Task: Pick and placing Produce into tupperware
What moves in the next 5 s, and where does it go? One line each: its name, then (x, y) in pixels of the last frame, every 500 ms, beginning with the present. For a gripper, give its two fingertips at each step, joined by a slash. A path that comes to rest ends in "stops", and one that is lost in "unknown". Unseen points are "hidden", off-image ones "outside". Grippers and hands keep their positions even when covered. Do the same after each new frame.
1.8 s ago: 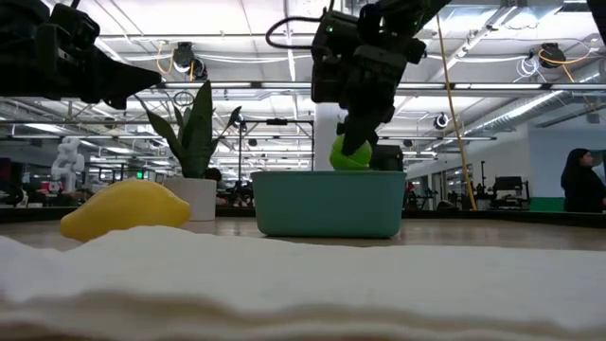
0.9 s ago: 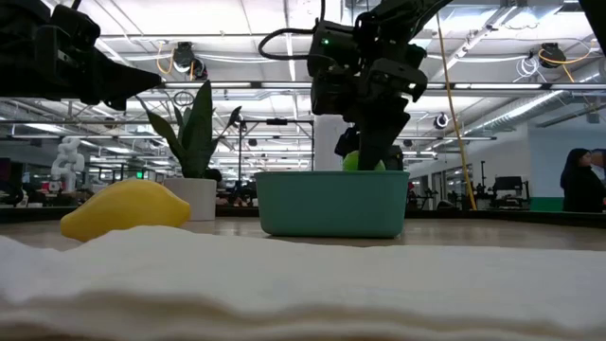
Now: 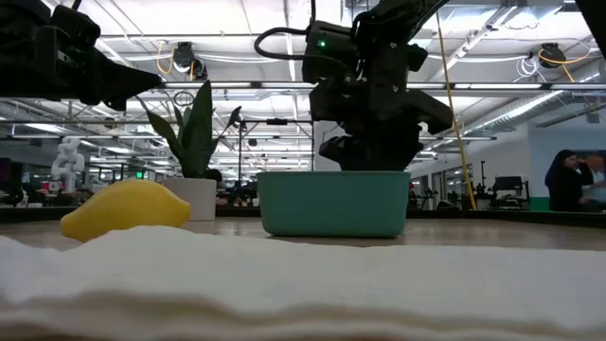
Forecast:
teal tupperware container: (333, 204) (333, 204) (345, 204) (347, 204) stops
robot's right gripper: (371, 200)/(354, 204) (374, 200)/(354, 204) (388, 209)/(367, 213) (395, 224)/(373, 228) (400, 226)/(378, 230) (404, 229)/(379, 232) (392, 223)/(368, 225) (391, 217)/(362, 221) (377, 201)/(349, 206) (379, 189)/(351, 195) (370, 163)/(345, 169)

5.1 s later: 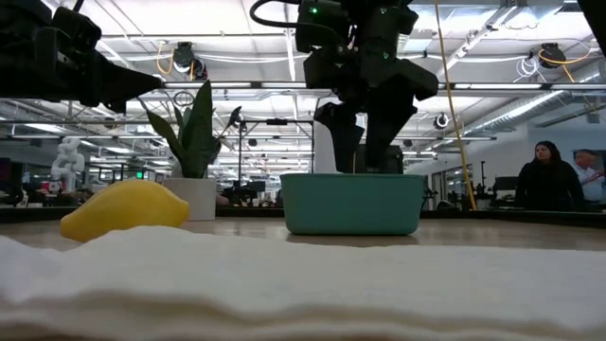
robot's right gripper: (369, 163)/(344, 169) (362, 164)/(348, 167) (365, 162)/(365, 162) (368, 94)/(368, 94) (339, 28)/(339, 28) outside outside outside (438, 23)/(438, 23) (438, 44)/(438, 44) (437, 68)/(437, 68)

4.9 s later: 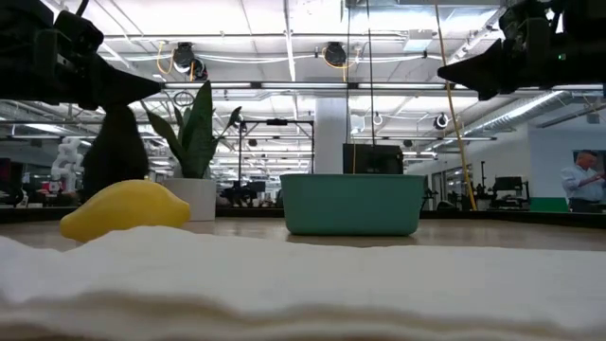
robot's left gripper: (160, 89)/(159, 87) (161, 91)/(160, 91) (155, 85)/(154, 84) (151, 43)/(149, 42) (164, 15)/(163, 13) outside outside outside outside outside outside
robot's right gripper: (436, 68)/(436, 68) (446, 58)/(446, 58) (448, 56)/(448, 56) (450, 58)/(450, 58) (450, 59)/(450, 59) (450, 63)/(450, 63) stops

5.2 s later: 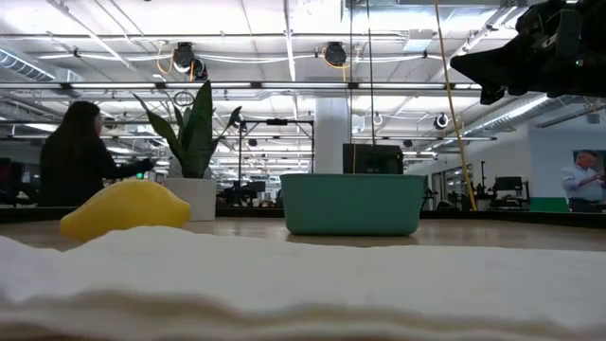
robot's left gripper: outside (170, 11)/(170, 5) (154, 9)/(153, 3) outside outside (142, 27)/outside (112, 101)/(88, 35) (162, 109)/(152, 64) (178, 125)/(159, 84) (169, 156)/(155, 122) (138, 185)/(129, 156)

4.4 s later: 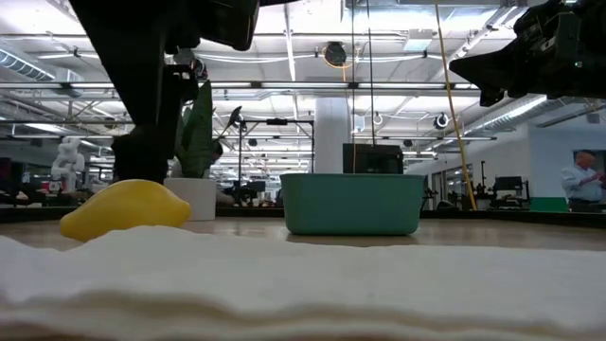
yellow lemon: (127, 212) (127, 212) (127, 212) (126, 212) (122, 213) (117, 213) (105, 214) (91, 214) (78, 215) (71, 215) (67, 215)
robot's left gripper: (168, 155)/(147, 124) (138, 178)/(128, 145) (151, 196)/(144, 173) (162, 210)/(154, 190) (150, 234)/(135, 225) (158, 232)/(148, 226) (152, 231)/(145, 226) (159, 230)/(151, 226) (163, 231)/(143, 218) (134, 234)/(108, 211) (102, 236)/(55, 207)

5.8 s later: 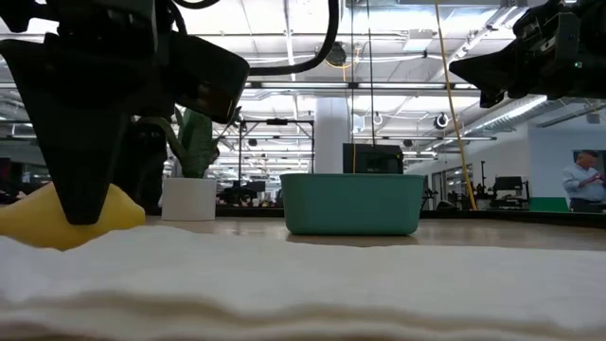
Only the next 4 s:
yellow lemon: (69, 216) (62, 216) (63, 216) (65, 216) (90, 213) (140, 142) (156, 115) (175, 90) (197, 51)
robot's left gripper: (117, 235)/(85, 218) (99, 235)/(88, 224) (92, 235)/(80, 227) (98, 234)/(82, 226) (117, 229)/(103, 219) (161, 163)/(152, 137) (174, 137)/(167, 109) (187, 118)/(183, 91) (209, 67)/(208, 39)

